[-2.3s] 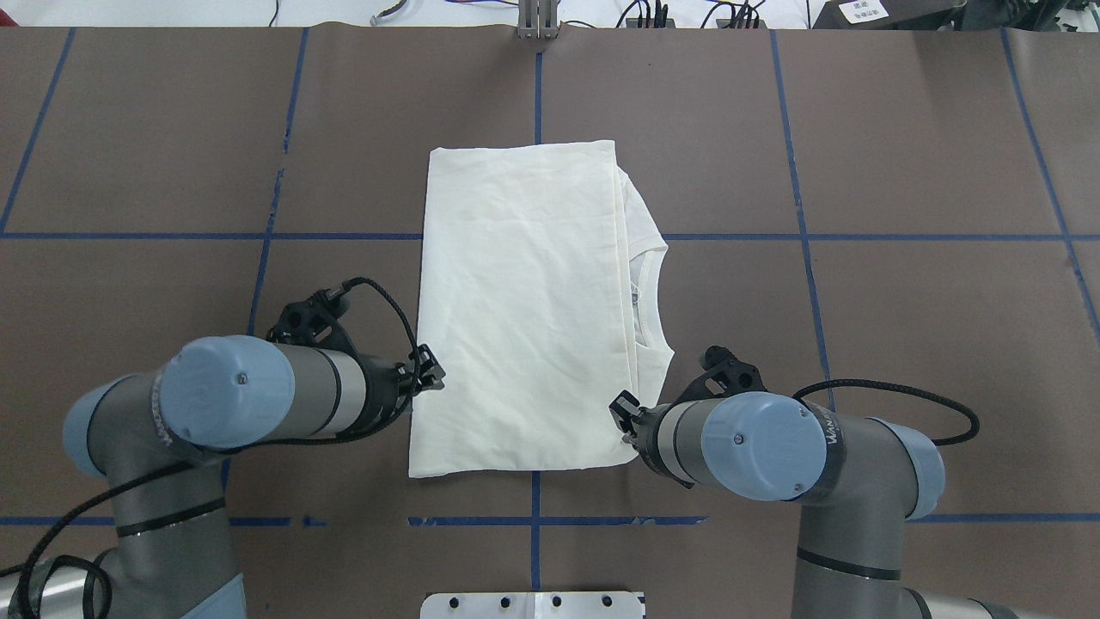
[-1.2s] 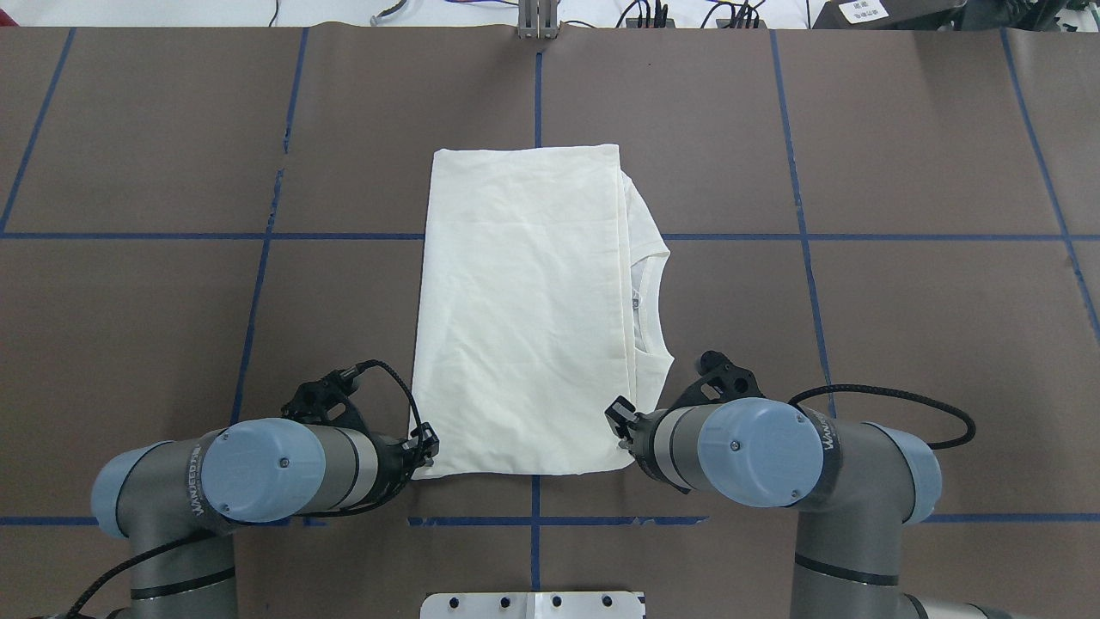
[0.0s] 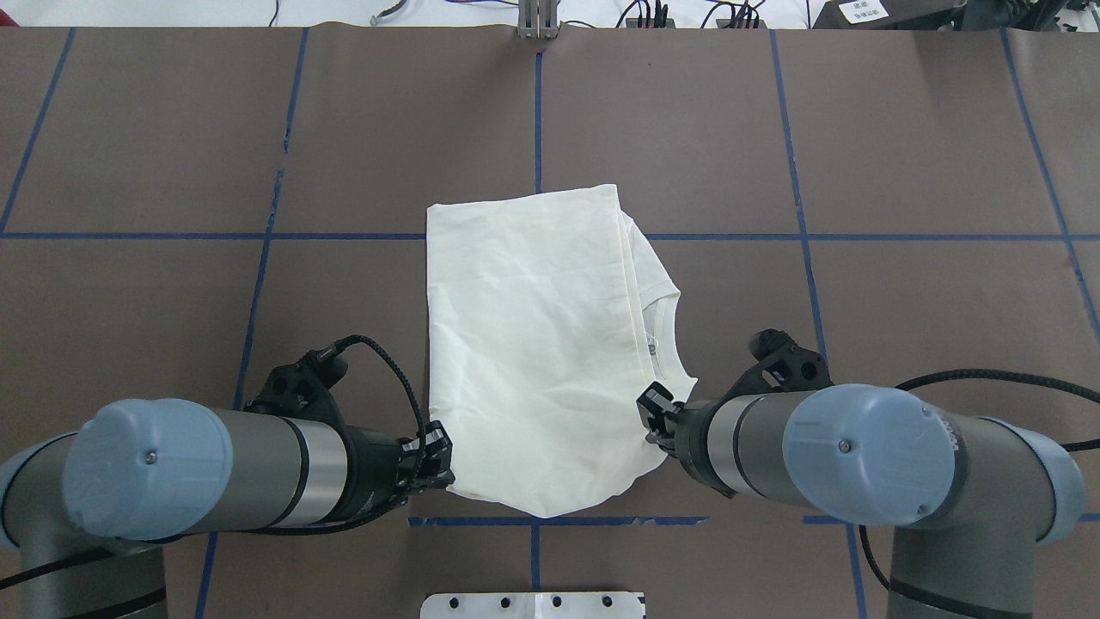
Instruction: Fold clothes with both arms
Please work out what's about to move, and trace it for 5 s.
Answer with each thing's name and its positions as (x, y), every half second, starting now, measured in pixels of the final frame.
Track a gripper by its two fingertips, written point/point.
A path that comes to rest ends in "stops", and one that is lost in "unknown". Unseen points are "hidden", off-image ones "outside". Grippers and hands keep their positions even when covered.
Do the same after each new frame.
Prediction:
white t-shirt: (547, 352) (544, 314) (548, 294) (548, 280) (544, 272) (542, 264) stops
robot's left gripper: (448, 474)/(449, 473) (447, 395)/(449, 394) (445, 304)/(447, 303) (438, 256)/(439, 255) (433, 217)/(435, 217) (424, 191)/(427, 190) (416, 167)/(443, 155) (442, 248)/(452, 243) (451, 291)/(451, 291) (437, 272)/(437, 272) (412, 247)/(412, 247)
robot's right gripper: (653, 435)/(656, 438) (637, 327)/(640, 330) (622, 251)/(625, 254) (609, 211)/(611, 214) (610, 205)/(612, 207) (623, 206)/(632, 216) (608, 182)/(645, 219) (616, 191)/(660, 235) (632, 196)/(677, 241) (633, 193)/(678, 239) (657, 197)/(702, 243)

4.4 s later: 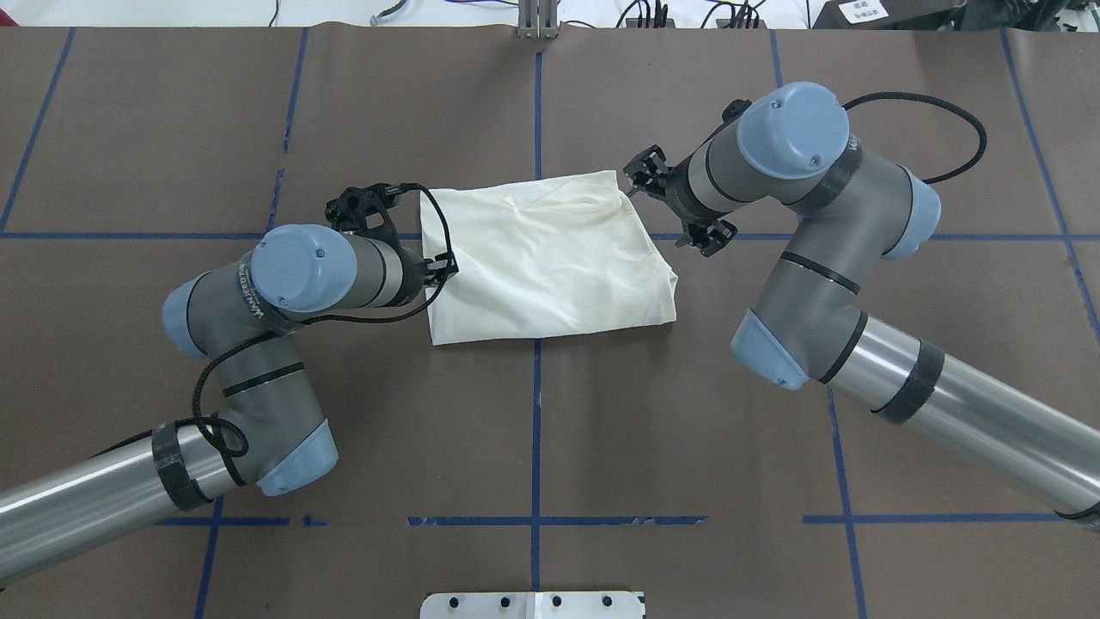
robot's left gripper: (438, 278)/(438, 278) (417, 249)/(417, 249) (361, 254)/(361, 254) (181, 180)/(181, 180) outside outside outside outside outside outside outside
robot's right gripper: (633, 194)/(677, 240) (645, 195)/(690, 241) (738, 199)/(787, 242) (954, 210)/(1016, 235) outside outside outside outside outside outside outside

